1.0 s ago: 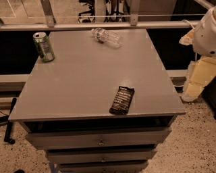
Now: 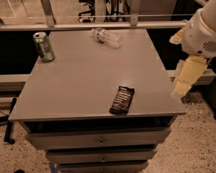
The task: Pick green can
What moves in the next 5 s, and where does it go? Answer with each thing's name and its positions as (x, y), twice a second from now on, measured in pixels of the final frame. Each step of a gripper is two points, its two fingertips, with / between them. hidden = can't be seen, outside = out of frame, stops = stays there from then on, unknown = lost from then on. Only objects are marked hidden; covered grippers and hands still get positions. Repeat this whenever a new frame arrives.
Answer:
robot gripper with yellow fingers: (176, 96)/(170, 41) (154, 89)/(152, 38) (126, 84)/(129, 36) (121, 80)/(125, 35) (111, 79)/(117, 36) (93, 75)/(102, 35) (69, 66)/(82, 30) (53, 62)/(69, 31) (42, 59)/(61, 33) (36, 55)/(54, 34) (32, 50)/(43, 38)

